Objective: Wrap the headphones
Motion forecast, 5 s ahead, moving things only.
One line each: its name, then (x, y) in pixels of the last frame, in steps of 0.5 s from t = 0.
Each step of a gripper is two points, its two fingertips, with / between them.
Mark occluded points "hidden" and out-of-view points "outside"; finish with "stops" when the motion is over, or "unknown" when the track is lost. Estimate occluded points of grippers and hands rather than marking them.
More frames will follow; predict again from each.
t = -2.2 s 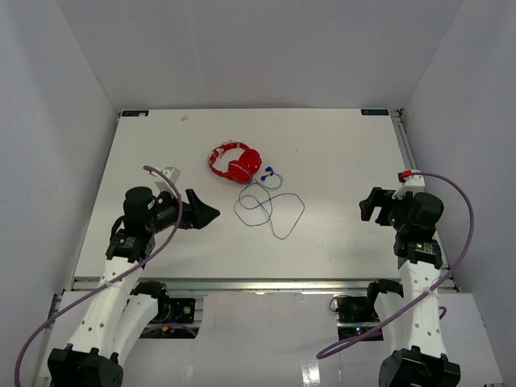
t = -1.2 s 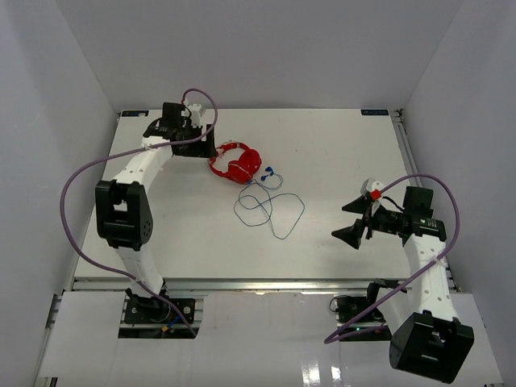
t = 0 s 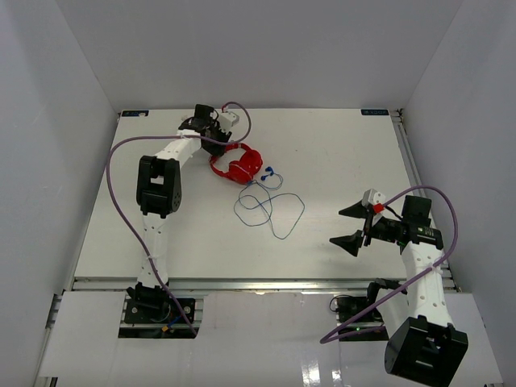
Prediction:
red headphones: (237, 163) (237, 167) (230, 180) (227, 192) (229, 191) (227, 170) (227, 153) (221, 141) (214, 129) (213, 130) (221, 154)
robot's left gripper: (217, 150)/(222, 153) (213, 160)/(214, 160) (194, 188)/(196, 187) (196, 199)/(197, 198) (197, 197)/(198, 196) (198, 177)/(199, 176) (200, 166)/(201, 165) (198, 157)/(198, 156) (194, 149)/(194, 147) (187, 147)/(188, 145) (184, 168)/(186, 167)
robot's right gripper: (329, 238)/(338, 212) (330, 237)/(340, 212) (333, 233)/(341, 207) (315, 238)/(317, 210) (289, 213)/(288, 189) (272, 217)/(264, 190) (255, 211)/(250, 191) (249, 201)/(247, 195) (245, 205)/(245, 205) (278, 187)/(279, 187) (301, 170)/(302, 169)

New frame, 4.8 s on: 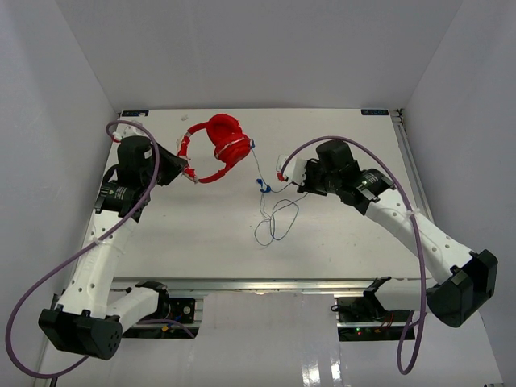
red headphones: (218, 148) (228, 167) (230, 197) (233, 207) (239, 210) (244, 213) (244, 203) (242, 189) (242, 179) (240, 178) (237, 170)
thin blue cable with earbuds: (272, 198) (276, 207) (275, 213) (274, 214) (272, 214) (272, 212) (272, 211) (269, 205) (268, 199) (266, 197) (259, 190)
robot's left gripper: (183, 163)/(185, 161) (196, 177)/(198, 176) (198, 194)/(200, 193) (202, 199)/(204, 199) (210, 199)/(212, 199) (219, 198)/(220, 198) (222, 189)/(223, 189) (216, 174)/(217, 174) (214, 172)/(216, 172) (212, 171)/(213, 171) (209, 166)/(211, 166)
robot's right gripper: (305, 179)/(305, 179) (267, 177)/(267, 176) (252, 164)/(252, 164) (248, 161)/(248, 160) (247, 164)/(247, 163) (252, 170)/(252, 168) (259, 172)/(260, 168) (254, 189)/(251, 170) (257, 202)/(252, 180) (259, 204)/(256, 184) (244, 198)/(244, 179)

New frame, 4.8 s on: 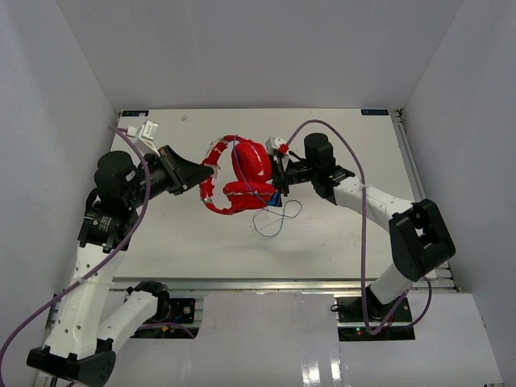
red headphones: (239, 176) (234, 163) (225, 146) (214, 128) (207, 123) (212, 148) (218, 170) (228, 185) (235, 196) (235, 198) (233, 190)
thin blue cable with earbuds: (264, 194) (253, 186) (246, 175) (242, 164) (244, 163) (249, 186) (253, 203) (255, 208) stops
robot's left gripper: (211, 169)/(212, 169) (206, 160)/(207, 160) (199, 146)/(200, 146) (181, 135)/(182, 133) (172, 134)/(174, 133) (173, 154)/(175, 153) (183, 173)/(185, 172) (193, 181)/(195, 181) (203, 189)/(205, 189) (205, 188)/(207, 188) (199, 180)/(201, 180)
robot's right gripper: (251, 202)/(249, 182) (241, 197)/(241, 183) (235, 198)/(235, 196) (250, 195)/(249, 194) (257, 189)/(257, 189) (256, 163)/(256, 163) (245, 164)/(245, 163) (251, 157)/(251, 155) (252, 155)/(252, 153) (252, 158)/(252, 155) (261, 160)/(260, 138)

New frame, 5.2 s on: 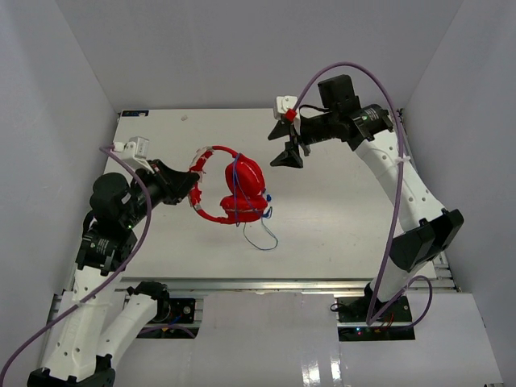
red headphones: (231, 186) (227, 167) (224, 152) (216, 140) (199, 126) (191, 119) (206, 135) (217, 172) (220, 186) (226, 205) (229, 216)
thin blue cable with earbuds: (252, 206) (248, 189) (241, 174) (233, 164) (223, 150) (222, 143) (236, 159) (242, 181) (241, 195) (244, 205) (245, 213)
robot's left gripper: (196, 174)/(198, 174) (192, 158)/(194, 158) (191, 149)/(192, 148) (185, 141)/(186, 140) (164, 137)/(165, 135) (160, 140)/(161, 138) (174, 154)/(175, 152) (185, 181)/(187, 180) (187, 189)/(189, 189) (192, 199)/(194, 199) (196, 207)/(198, 207)
robot's right gripper: (269, 165)/(267, 141) (266, 205)/(262, 182) (247, 224)/(241, 201) (238, 240)/(233, 219) (241, 236)/(241, 235) (254, 216)/(254, 216) (251, 180)/(251, 180) (241, 158)/(241, 158) (222, 160)/(222, 160) (238, 142)/(238, 141) (241, 143)/(240, 140)

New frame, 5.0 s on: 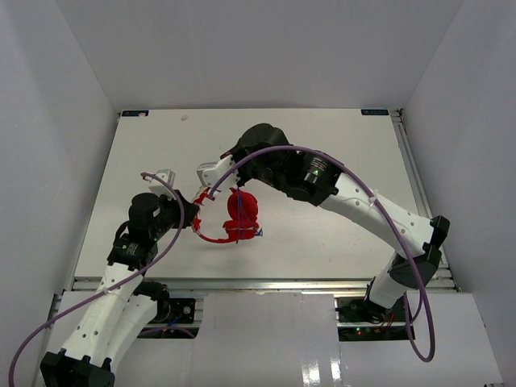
red headphones: (229, 216) (234, 219) (237, 221) (239, 216) (238, 204) (235, 189) (228, 177) (227, 173) (226, 170) stops
thin blue cable with earbuds: (245, 213) (252, 211) (251, 217) (251, 226) (247, 217) (241, 201) (234, 191) (233, 185) (232, 184) stops
robot's left gripper: (196, 207)/(198, 207) (202, 209)/(204, 209) (208, 207)/(209, 208) (212, 199)/(213, 199) (215, 187)/(216, 188) (209, 175)/(210, 174) (205, 162)/(206, 162) (204, 161)/(205, 161) (204, 156)/(205, 156) stops
robot's right gripper: (241, 143)/(240, 140) (258, 137)/(258, 135) (258, 150)/(258, 148) (260, 153)/(260, 151) (254, 161)/(254, 153) (268, 195)/(262, 170) (265, 203)/(257, 178) (249, 206)/(242, 183) (247, 192)/(244, 172) (243, 230)/(234, 212) (243, 228)/(235, 212)

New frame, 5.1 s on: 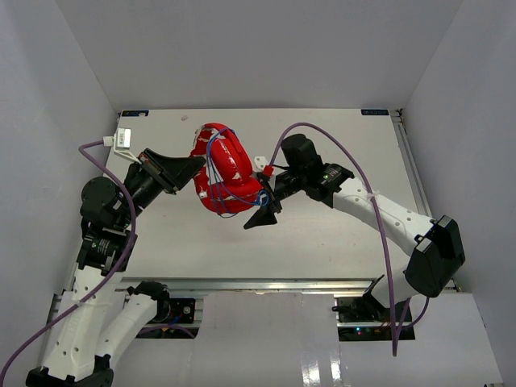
red headphones: (225, 169) (225, 169) (222, 172) (222, 171) (223, 170) (219, 169) (216, 160) (215, 150) (220, 164) (234, 195) (237, 214)
thin blue cable with earbuds: (231, 181) (231, 181) (227, 189) (229, 186) (229, 185) (225, 180) (225, 169) (234, 155) (235, 165) (244, 202) (247, 215)
robot's left gripper: (203, 157)/(204, 157) (203, 157)/(204, 157) (201, 159)/(202, 158) (202, 158)/(203, 158) (201, 158)/(202, 158) (199, 156)/(199, 156) (191, 155)/(192, 154) (191, 167)/(191, 166) (195, 182)/(196, 181) (206, 207)/(208, 206) (214, 220)/(216, 219)
robot's right gripper: (243, 226)/(235, 207) (255, 203)/(252, 184) (254, 216)/(248, 191) (234, 233)/(228, 223) (235, 227)/(233, 223) (239, 226)/(237, 223) (246, 214)/(246, 213) (263, 202)/(263, 201) (254, 209)/(254, 208) (252, 201)/(252, 201) (244, 203)/(244, 202)

